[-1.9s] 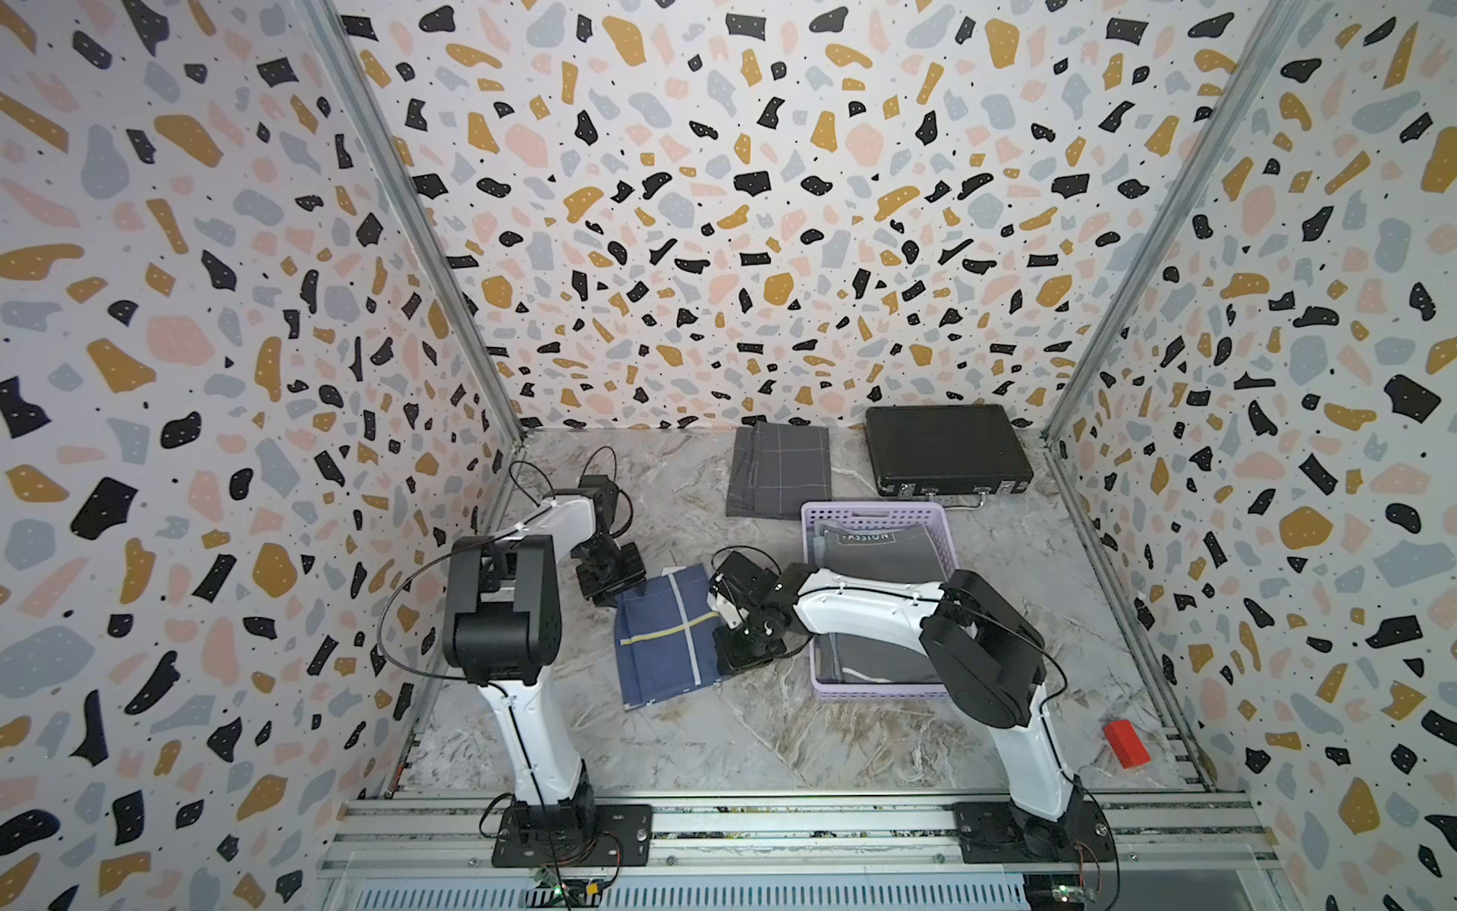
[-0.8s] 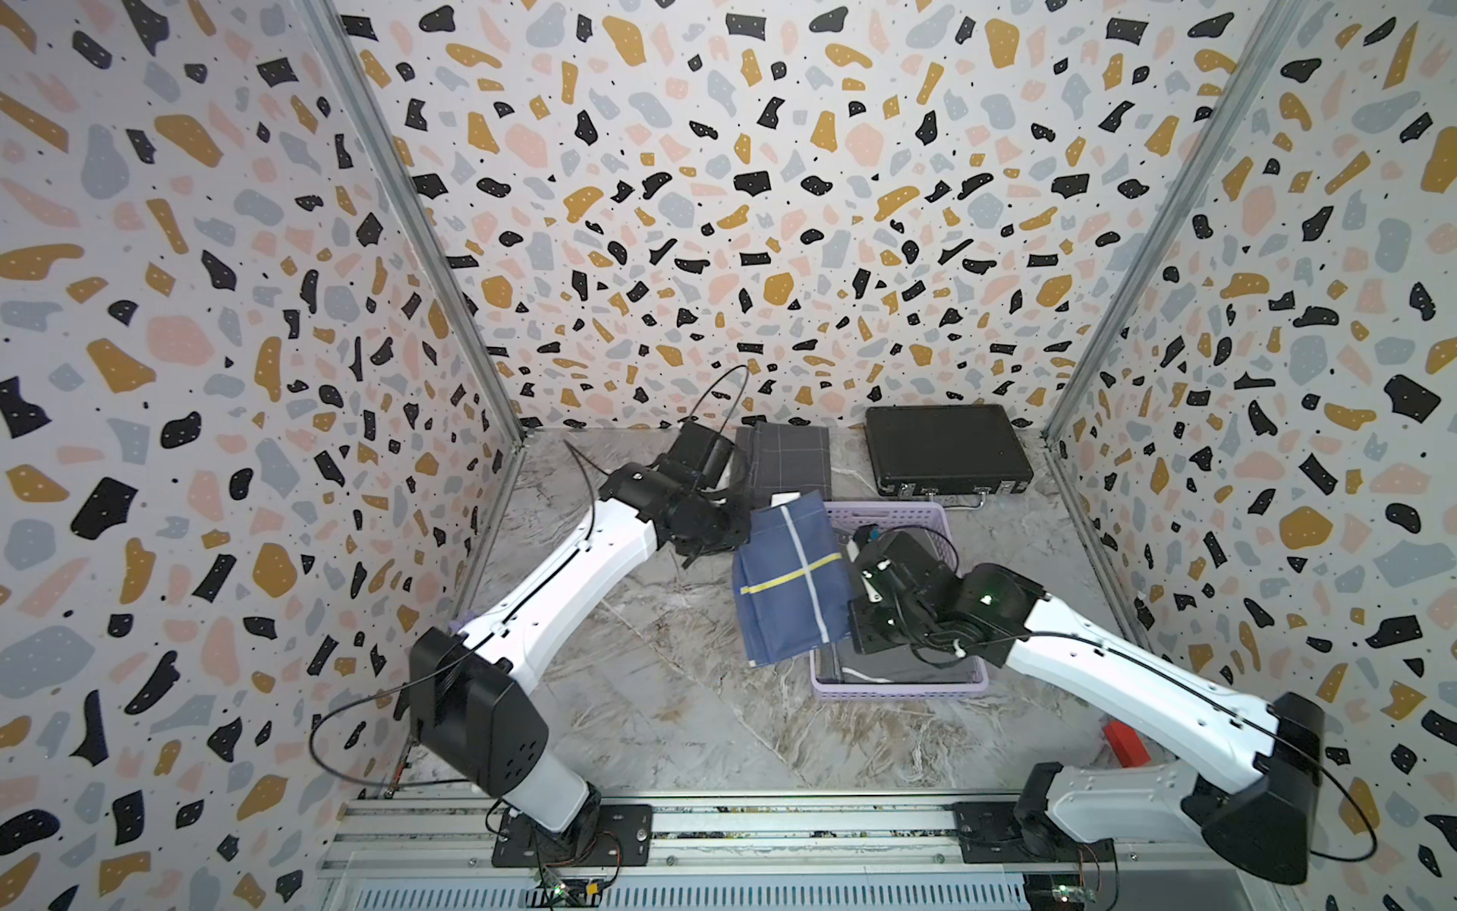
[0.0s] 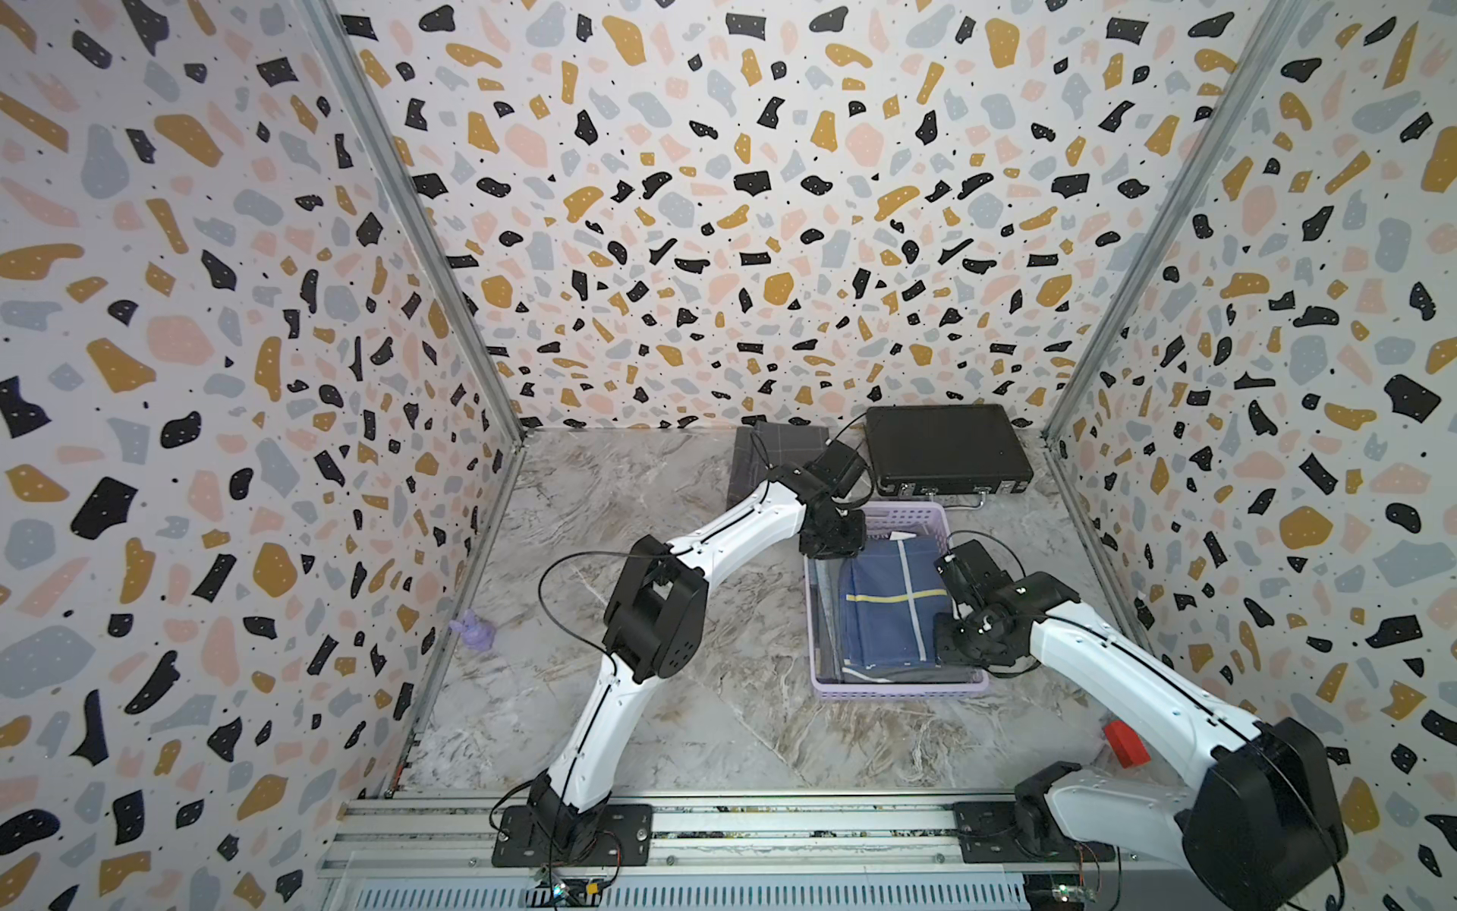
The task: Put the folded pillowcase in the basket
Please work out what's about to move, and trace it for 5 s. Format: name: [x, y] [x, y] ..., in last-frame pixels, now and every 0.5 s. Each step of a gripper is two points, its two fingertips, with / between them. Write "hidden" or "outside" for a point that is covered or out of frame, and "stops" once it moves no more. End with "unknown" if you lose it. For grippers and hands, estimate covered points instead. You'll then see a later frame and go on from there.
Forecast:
grey checked folded pillowcase: [779, 469] [779, 469] [779, 469] [779, 469] [767, 487] [685, 583] [674, 606] [676, 617] [678, 647] stops
robot's left gripper: [846, 553]/[857, 553] [804, 537]/[859, 536] [760, 488]/[761, 487] [746, 491]/[763, 486] [735, 523]/[749, 518] [672, 628]/[688, 625] [675, 602]/[691, 596] [730, 596]/[746, 588] [730, 664]/[747, 657] [631, 569]/[674, 546] [605, 608]/[644, 582]
robot's right gripper: [953, 652]/[954, 652] [950, 643]/[985, 647] [946, 622]/[947, 622] [932, 619]/[932, 619] [935, 615]/[935, 615] [944, 614]/[945, 614] [943, 612]/[943, 612] [945, 619]/[946, 619] [923, 622]/[924, 622] [784, 659]/[823, 642] [710, 674]/[758, 651]

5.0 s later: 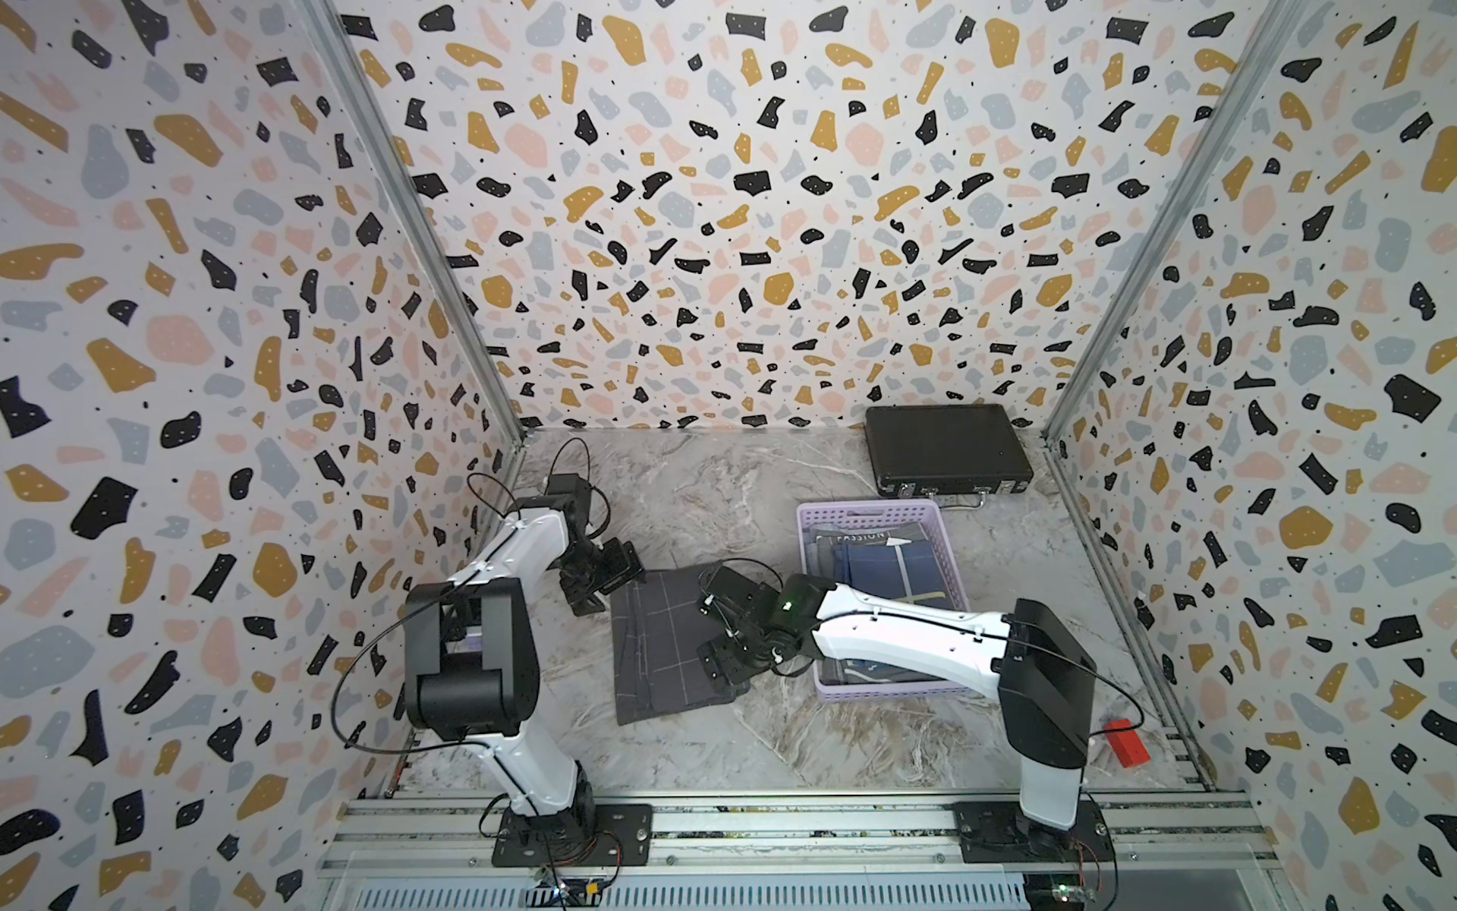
grey checked folded pillowcase: [676, 642] [676, 642] [675, 642] [704, 632] [780, 605] [856, 578] [888, 590] [886, 599] [886, 599] [886, 599] [881, 610]
robot's left gripper: [605, 608]/[644, 582] [609, 615]/[644, 595] [620, 609]/[638, 598] [642, 604]/[643, 603] [664, 565]/[665, 565] [791, 533]/[792, 533] [838, 539]/[839, 539] [816, 549]/[848, 546] [795, 533]/[832, 528] [792, 586]/[821, 583] [800, 603]/[803, 602]
robot's right gripper: [709, 672]/[757, 649] [714, 692]/[757, 675] [716, 688]/[738, 682] [725, 686]/[727, 685] [755, 640]/[757, 640] [909, 616]/[911, 616] [954, 635]/[957, 635] [934, 642]/[967, 647] [952, 622]/[952, 622] [932, 632]/[932, 632] [958, 583]/[995, 591]

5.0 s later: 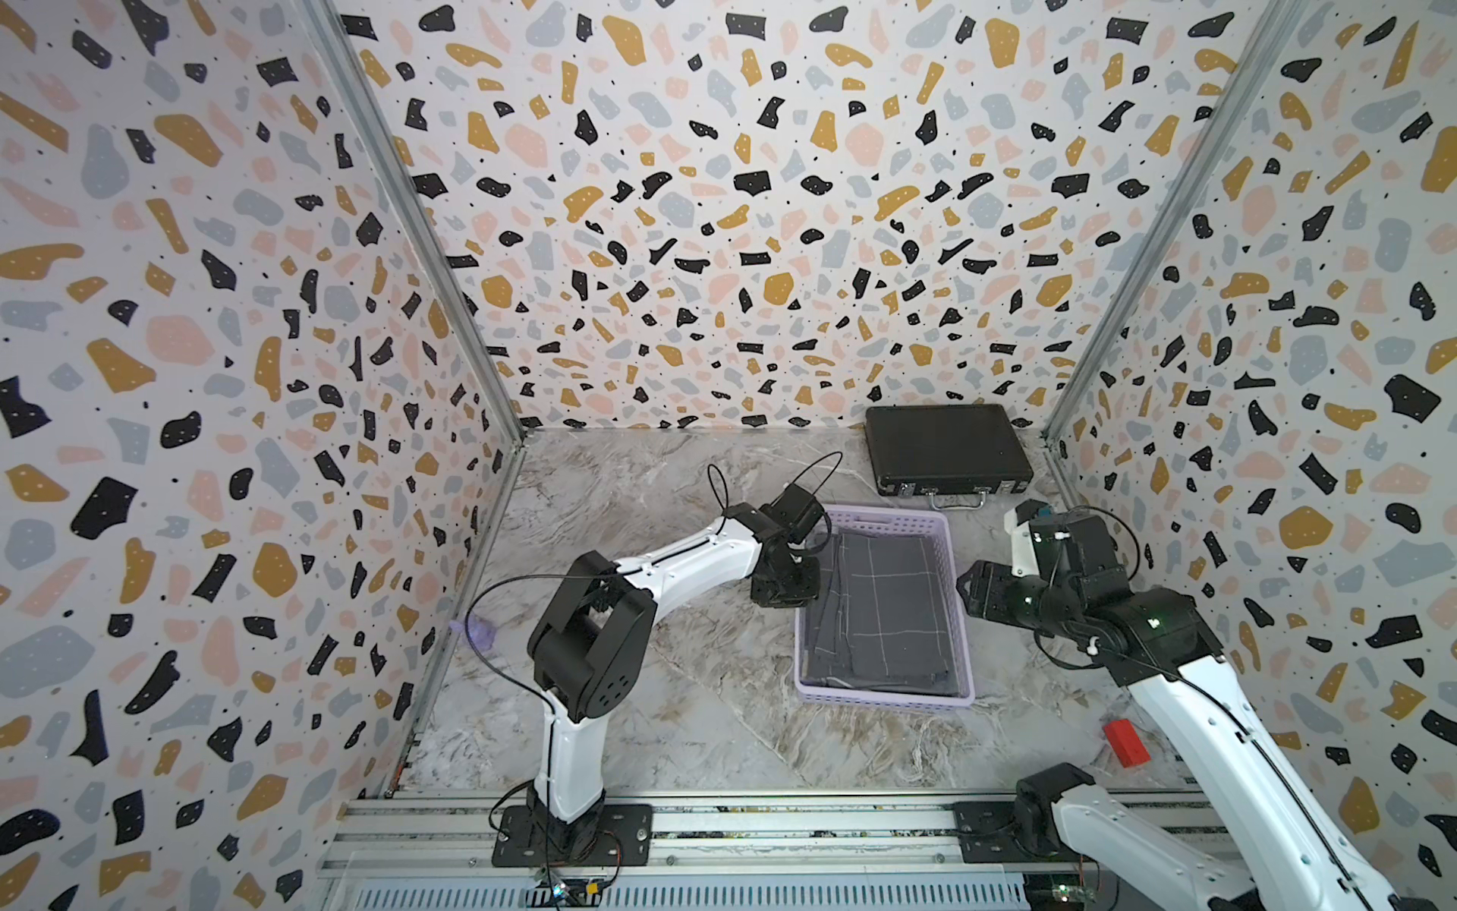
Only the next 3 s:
grey checked folded pillowcase: [881, 610] [788, 592] stops
lavender plastic basket: [881, 606] [785, 590] stops
robot's left gripper: [800, 603]/[803, 602] [712, 590]/[714, 590] [694, 592]/[717, 594] [612, 546]/[678, 549] [556, 577]/[617, 574] [572, 588]/[629, 583] [575, 578]/[632, 574]
robot's right gripper: [958, 583]/[995, 591] [963, 598]/[1001, 606] [955, 598]/[999, 607] [948, 567]/[1012, 575] [930, 577]/[990, 560] [948, 577]/[1009, 569] [958, 578]/[1016, 577]

